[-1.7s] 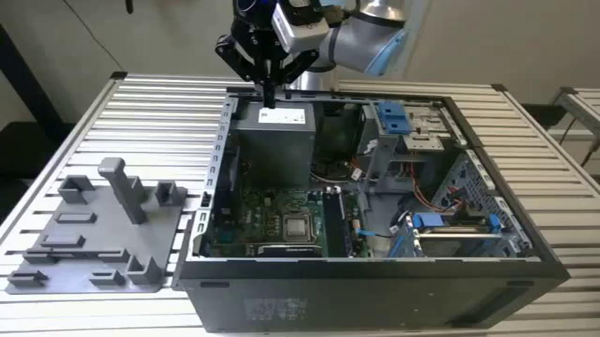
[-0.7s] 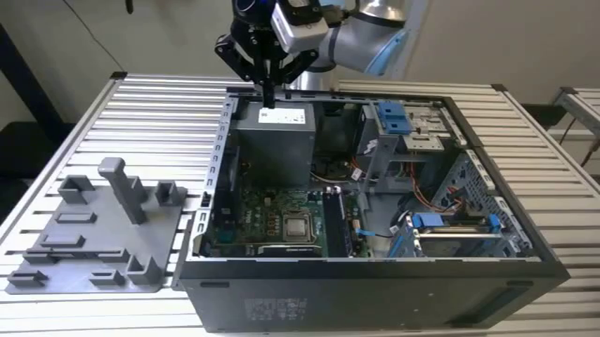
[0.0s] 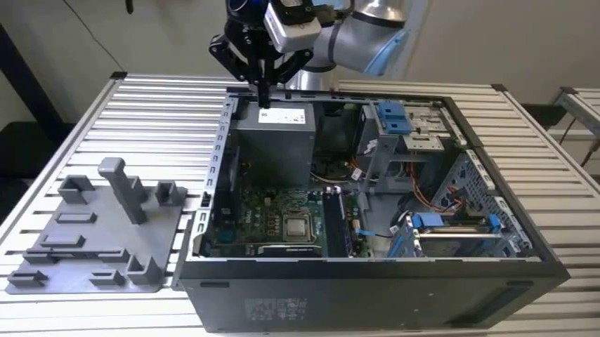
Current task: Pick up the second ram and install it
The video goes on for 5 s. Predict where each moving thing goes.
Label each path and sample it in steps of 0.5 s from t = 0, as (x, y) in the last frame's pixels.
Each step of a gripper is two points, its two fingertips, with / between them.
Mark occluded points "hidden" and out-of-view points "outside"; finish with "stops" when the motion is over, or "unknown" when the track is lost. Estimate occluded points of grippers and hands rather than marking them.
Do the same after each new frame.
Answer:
gripper: (264, 104)/(263, 104) (258, 105)/(257, 105) (252, 105)/(252, 105) (246, 105)/(246, 105) (239, 105)/(238, 105) (231, 105)/(231, 105) (224, 105)/(223, 105) (216, 105)/(216, 105) (209, 105)/(209, 105) (202, 105)/(201, 105) (194, 105)/(194, 105)

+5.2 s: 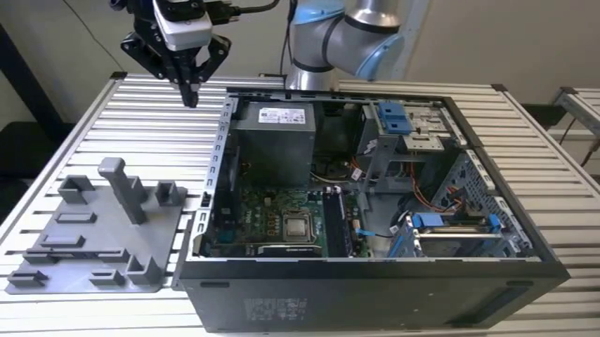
gripper: (191, 105)/(190, 105) (183, 105)/(182, 105) (175, 105)/(174, 105) (166, 105)/(166, 105) (159, 105)/(158, 105) (151, 105)/(150, 105) (142, 106)/(142, 106) (134, 106)/(133, 106) (124, 106)/(123, 106) (115, 106)/(114, 106) (108, 106)/(107, 106)

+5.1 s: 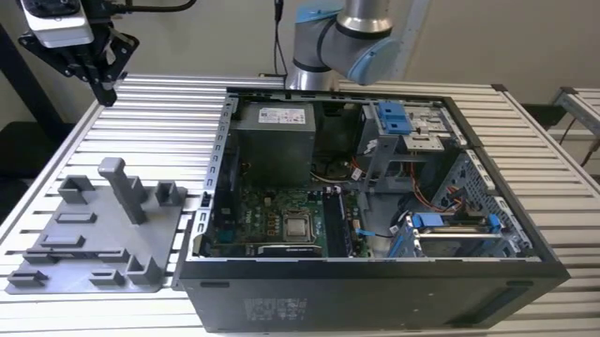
gripper: (107, 106)/(106, 106) (102, 106)/(101, 106) (98, 106)/(97, 106) (90, 106)/(89, 106) (80, 106)/(79, 106) (66, 106)/(66, 106) (63, 106)/(62, 106) (61, 108)/(61, 108) (56, 112)/(55, 112) (49, 117)/(48, 117) (41, 127)/(40, 127)

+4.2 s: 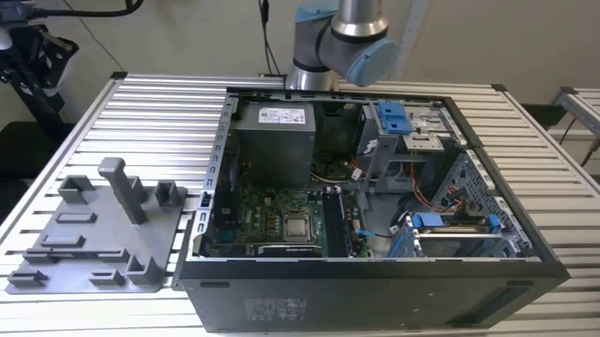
gripper: (53, 113)/(52, 113) (46, 120)/(45, 120) (37, 131)/(37, 131) (28, 144)/(27, 144) (21, 153)/(20, 153) stops

